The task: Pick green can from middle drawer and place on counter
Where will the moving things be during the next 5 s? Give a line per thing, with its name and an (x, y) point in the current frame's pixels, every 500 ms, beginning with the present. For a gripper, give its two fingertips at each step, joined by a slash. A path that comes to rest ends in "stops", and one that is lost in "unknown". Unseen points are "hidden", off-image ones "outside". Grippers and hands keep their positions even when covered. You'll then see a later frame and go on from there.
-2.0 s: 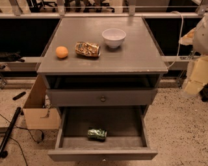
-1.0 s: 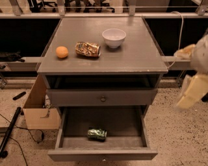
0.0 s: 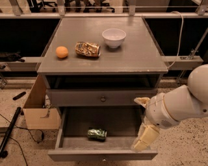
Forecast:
robot gripper: (133, 149)/(135, 100) (132, 149)/(136, 103) (131, 149)/(136, 106) (133, 146)/(141, 106) (136, 143)/(146, 106) (134, 141)/(146, 107) (124, 143)/(135, 112) (112, 143)/(123, 115) (102, 143)/(115, 116) (100, 143)/(113, 117) (98, 142)/(111, 118)

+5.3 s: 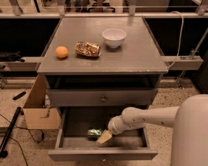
green can: (97, 134) (97, 134) (97, 134) (97, 133) (98, 132) (98, 131) (102, 129) (110, 126) (124, 121) (134, 117) (144, 113)
robot gripper: (97, 142)/(110, 119) (96, 143)/(108, 121) (95, 141)/(105, 124) (96, 138)/(102, 127) (97, 137)/(101, 129) (98, 136)/(102, 128) (102, 135)/(106, 126) (111, 132)/(115, 122) (125, 128)/(129, 117) (135, 125)/(139, 111) (145, 123)/(149, 106)

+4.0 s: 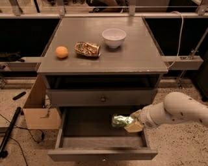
green can: (124, 121) (134, 117) (144, 113) (154, 95) (164, 49) (163, 39) (157, 36) (149, 39) (146, 42) (145, 43) (136, 41)
robot gripper: (125, 128)/(129, 117) (135, 125)/(139, 111) (145, 123)/(149, 106) (155, 107)/(160, 87) (164, 63)/(173, 40) (163, 53)/(172, 29) (158, 51)/(166, 27) (150, 51)/(157, 30) (148, 51)/(153, 32) (147, 51)/(151, 33) (140, 48)/(143, 32)

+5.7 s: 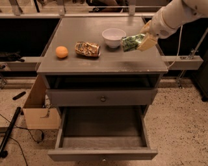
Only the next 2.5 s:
green can: (134, 43) (131, 46) (129, 49) (129, 51) stops
robot gripper: (137, 49)/(140, 33) (134, 52)/(137, 36) (133, 54)/(136, 40) (133, 56)/(135, 41) (132, 56)/(135, 41) (135, 62)/(137, 34)

